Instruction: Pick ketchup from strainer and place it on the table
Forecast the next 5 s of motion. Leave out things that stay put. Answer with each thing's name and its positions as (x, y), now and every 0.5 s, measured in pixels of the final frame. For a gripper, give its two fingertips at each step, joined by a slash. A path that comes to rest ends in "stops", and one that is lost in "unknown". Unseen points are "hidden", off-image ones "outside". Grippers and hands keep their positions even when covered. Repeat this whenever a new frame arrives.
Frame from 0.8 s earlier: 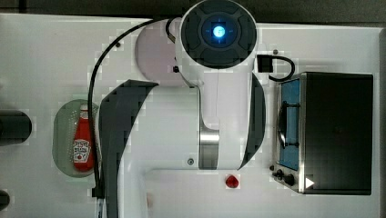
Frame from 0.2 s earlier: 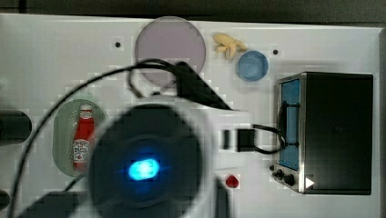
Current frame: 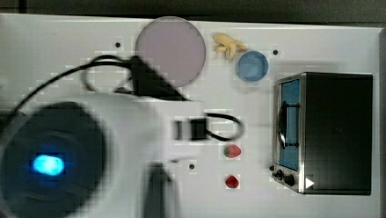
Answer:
red ketchup bottle: hidden (84, 140) (84, 140) (84, 140) (84, 140) (86, 138) (86, 137) (79, 133) (63, 125) (74, 108) (142, 75)
gripper: (172, 136)/(136, 105) (90, 153)/(56, 141) (52, 165)/(17, 161) (79, 164)/(49, 165) (92, 159)/(64, 161) (97, 154)/(71, 155) (95, 152)/(73, 151) (94, 151)/(76, 151) (66, 149)/(44, 143) (70, 137)/(47, 129) (140, 101)/(119, 90)

